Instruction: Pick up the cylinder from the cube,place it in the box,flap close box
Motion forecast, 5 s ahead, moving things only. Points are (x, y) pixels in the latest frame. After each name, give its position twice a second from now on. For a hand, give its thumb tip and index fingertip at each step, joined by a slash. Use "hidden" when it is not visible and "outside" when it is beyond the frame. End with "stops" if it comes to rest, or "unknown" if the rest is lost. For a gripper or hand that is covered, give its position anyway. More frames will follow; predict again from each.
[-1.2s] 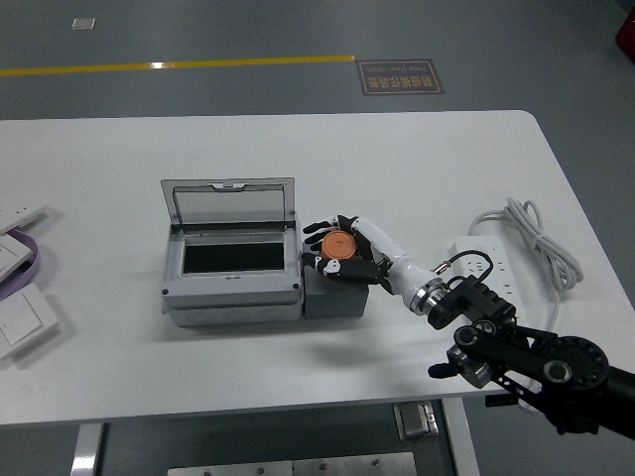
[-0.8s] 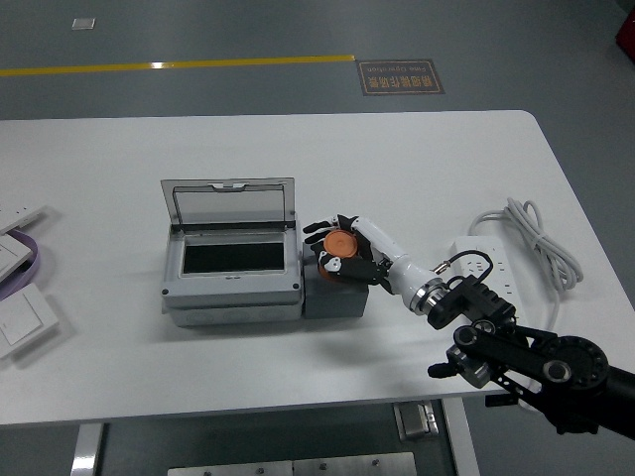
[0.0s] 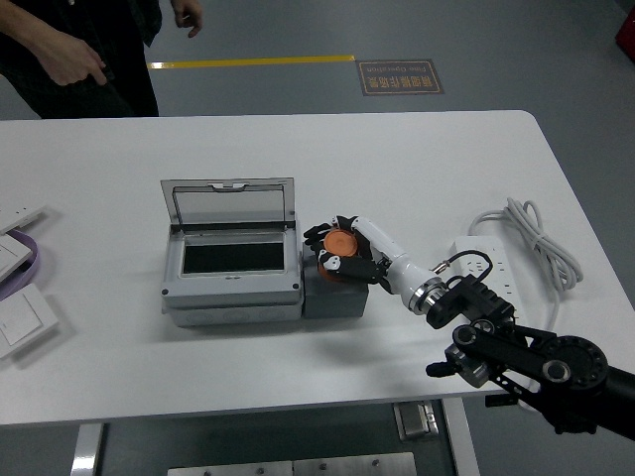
orange cylinder: (336, 255) (338, 252) (322, 228) (277, 206) (249, 226) (260, 250) (261, 242) (257, 246) (238, 253) (216, 260) (205, 260)
white and black robot hand: (319, 254)/(305, 235) (320, 248)/(311, 236) (305, 221)/(293, 207) (248, 199)/(234, 183) (207, 225)/(194, 211) (223, 260)/(211, 245) (229, 252)/(218, 238) (225, 260)/(215, 245) (220, 274)/(209, 236) (210, 278)/(199, 215) (199, 236)/(196, 174)
human hand on the left: (105, 66)/(103, 83) (227, 89)/(230, 105) (203, 134)/(187, 163) (189, 139)/(161, 177) (189, 139)/(162, 181) (188, 142)/(164, 182) (193, 161)/(167, 200) (201, 182)/(168, 228) stops
human hand on the right: (180, 25)/(189, 37) (258, 70)/(263, 80) (311, 108)/(334, 124) (322, 131)/(365, 167) (322, 130)/(365, 168) (320, 136)/(362, 168) (295, 157)/(334, 186) (262, 180)/(299, 214) (264, 180)/(299, 217) stops

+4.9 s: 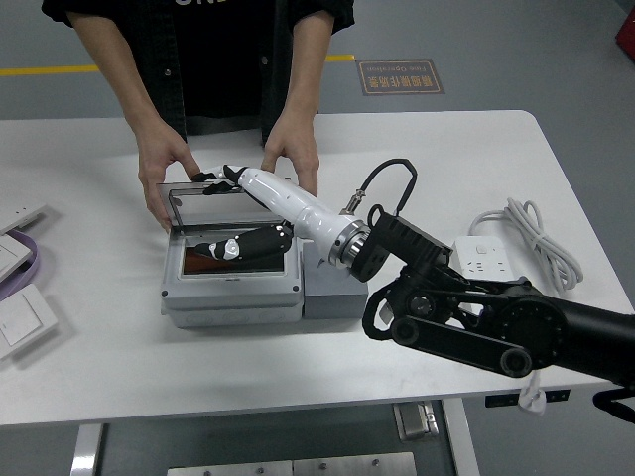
transparent hinged box lid: (228, 205) (228, 205) (228, 209) (229, 233) (230, 252) stops
white and black robot hand: (195, 249)/(192, 178) (218, 185)/(212, 158) (226, 200)/(221, 177) (230, 219)/(223, 199) (288, 192)/(282, 173) (394, 144)/(391, 119) (451, 130)/(453, 99) (474, 109)/(481, 83) (470, 86)/(483, 67) (467, 95)/(483, 72) (455, 83)/(460, 55)
human hand on the left: (199, 179)/(170, 230) (200, 183)/(170, 229) (200, 183)/(169, 227) (180, 164)/(151, 202) (104, 119)/(83, 139) (36, 102)/(20, 103) outside outside outside outside outside
human hand on the right: (266, 179)/(303, 217) (268, 181)/(300, 222) (270, 177)/(302, 218) (265, 170)/(289, 197) (250, 164)/(260, 178) outside outside outside outside outside outside

